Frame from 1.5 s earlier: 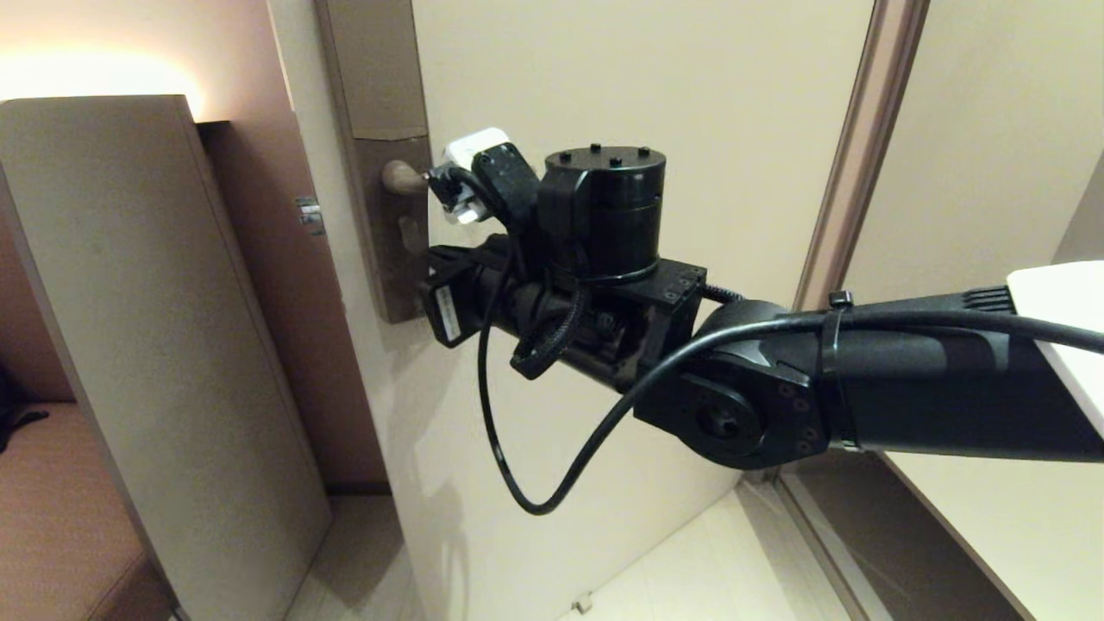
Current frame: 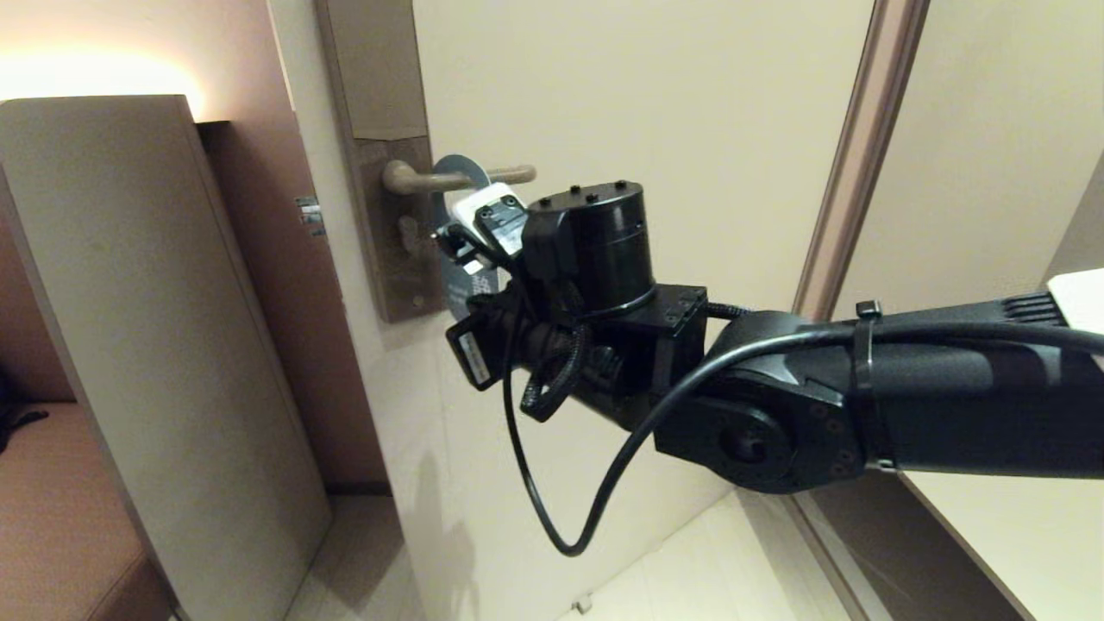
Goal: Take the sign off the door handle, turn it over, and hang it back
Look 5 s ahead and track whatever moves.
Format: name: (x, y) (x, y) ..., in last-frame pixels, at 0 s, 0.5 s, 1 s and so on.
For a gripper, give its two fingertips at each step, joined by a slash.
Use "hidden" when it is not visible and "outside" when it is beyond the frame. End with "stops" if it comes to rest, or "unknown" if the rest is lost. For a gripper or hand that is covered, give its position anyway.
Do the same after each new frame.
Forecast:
door hanger sign: (469, 245) (470, 246) (472, 246) (473, 246) (471, 245) (444, 245) hidden hidden (411, 245) stops
robot's right gripper: (470, 295)/(472, 293) (554, 273)/(556, 272) (542, 250)/(544, 249) (507, 265)/(508, 264) (478, 259)/(480, 258) (446, 247)/(448, 246) (410, 246)/(412, 245) (385, 252)/(387, 252) (385, 265)/(387, 264) (393, 269)/(395, 268) (413, 256)/(415, 255)

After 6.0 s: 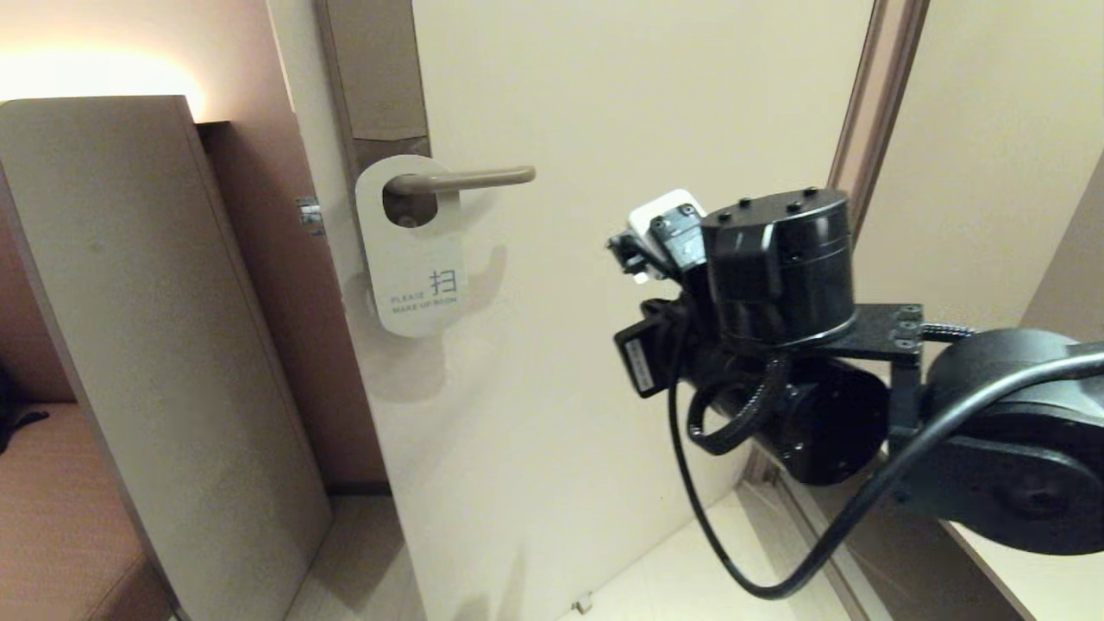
robot's right gripper: (645, 299)/(648, 299) (867, 325)/(869, 325) (1064, 400)/(1067, 400) outside outside outside outside stops

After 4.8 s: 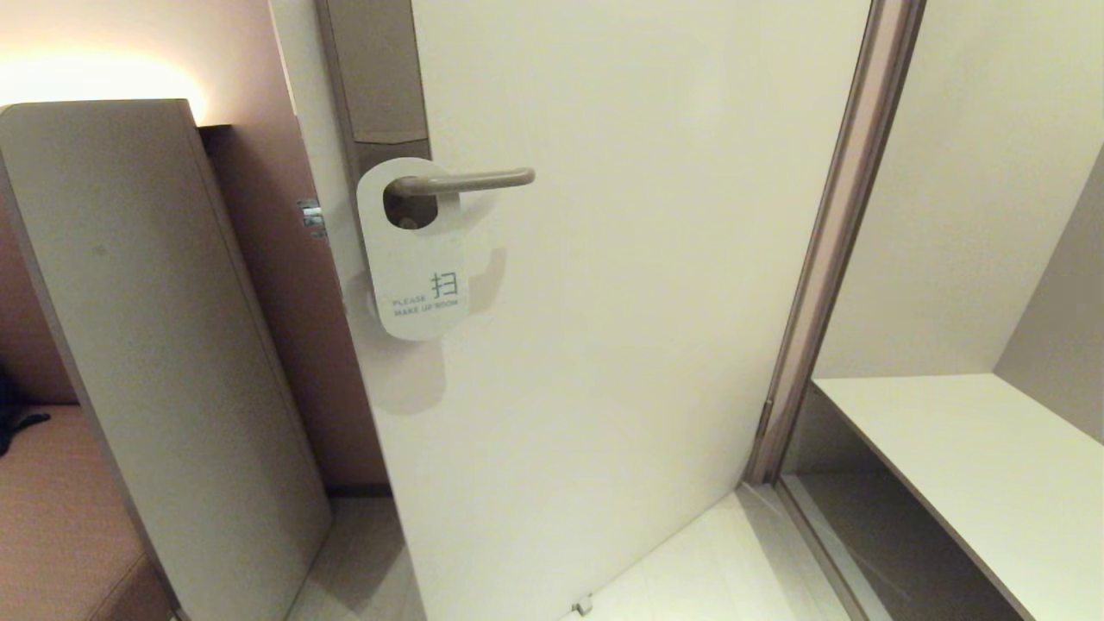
robot's left gripper: outside outside outside outside (163, 581)/(164, 583) (184, 400)/(185, 400) (205, 351)/(206, 351) (237, 293)/(238, 293) (260, 290)/(260, 290) (284, 295)/(293, 303) (329, 298)/(343, 315)

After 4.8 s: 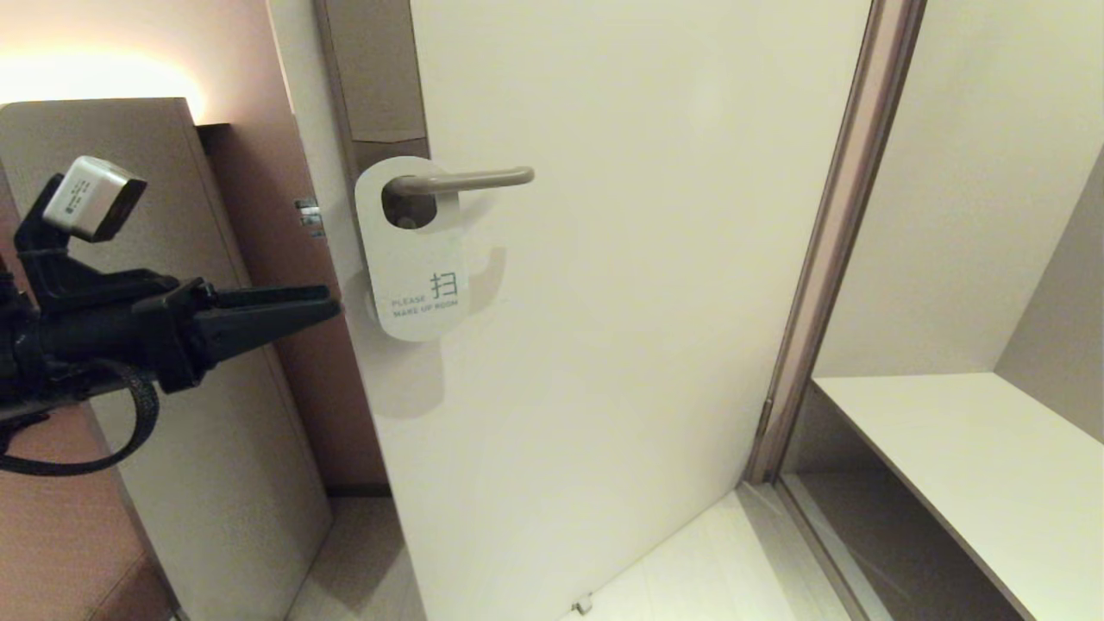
robot's left gripper: (321, 296)/(332, 312) (331, 285)/(349, 302) (346, 274)/(366, 289) (357, 282)/(381, 296) (369, 284)/(395, 297) (385, 276)/(411, 289) (403, 267)/(432, 280) (407, 263)/(437, 276) (406, 262)/(437, 275) (405, 261)/(437, 274) (410, 261)/(425, 268)

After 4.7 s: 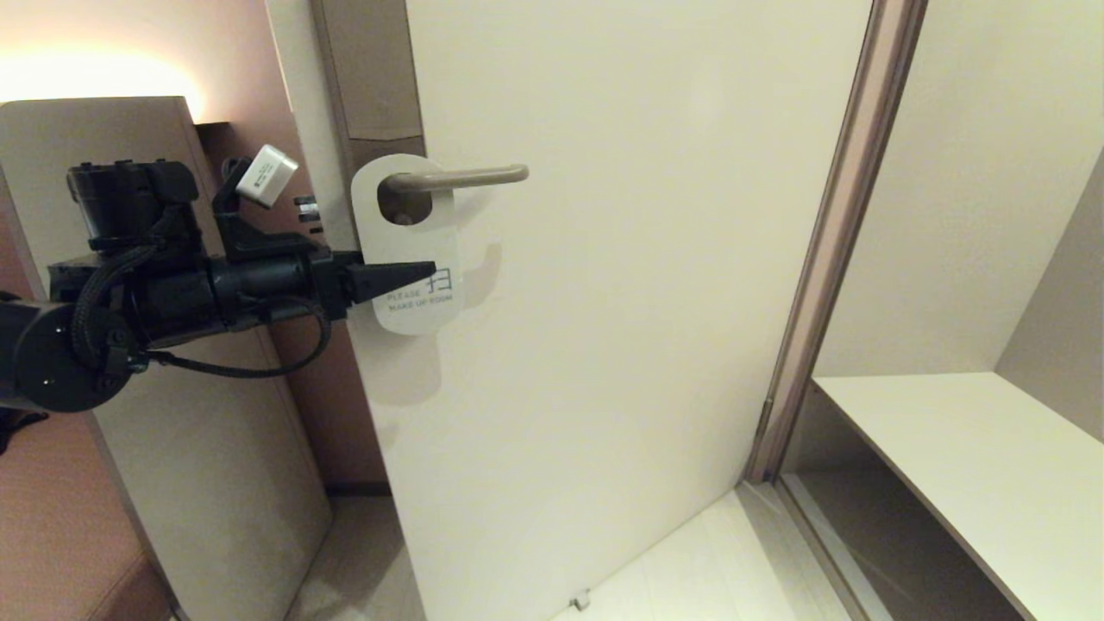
door hanger sign: (405, 245) (417, 244) (409, 236) (420, 241) (414, 228) (412, 220) (419, 216) (430, 219) (443, 219) (456, 219) (465, 222)
robot's left gripper: (406, 262)/(431, 273) (414, 258)/(414, 258) (409, 252)/(410, 253) (421, 258)/(422, 258) (413, 246)/(414, 246) (413, 237)/(414, 237) (421, 233)/(422, 234) (435, 236)/(437, 237) (453, 241)/(455, 242) stops

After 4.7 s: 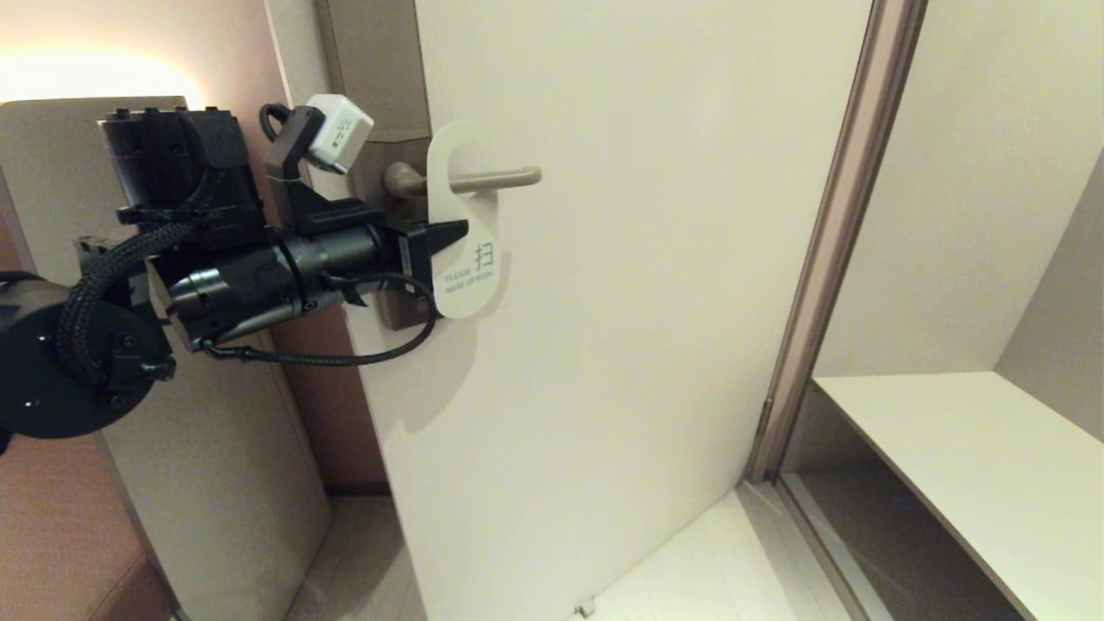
door hanger sign: (462, 219) (467, 225) (471, 231) (478, 235) (486, 228) (491, 218) (492, 221) (505, 226) (527, 228) (549, 231) (572, 234)
robot's left gripper: (459, 230)/(461, 230) (460, 239)/(461, 240) (462, 236)/(463, 236) (467, 246)/(469, 246) (481, 238)/(482, 239) (482, 228)/(484, 228) (487, 234)/(489, 234) (499, 242)/(501, 243) (516, 237)/(518, 237) (520, 243)/(522, 244) (557, 249)/(559, 250)

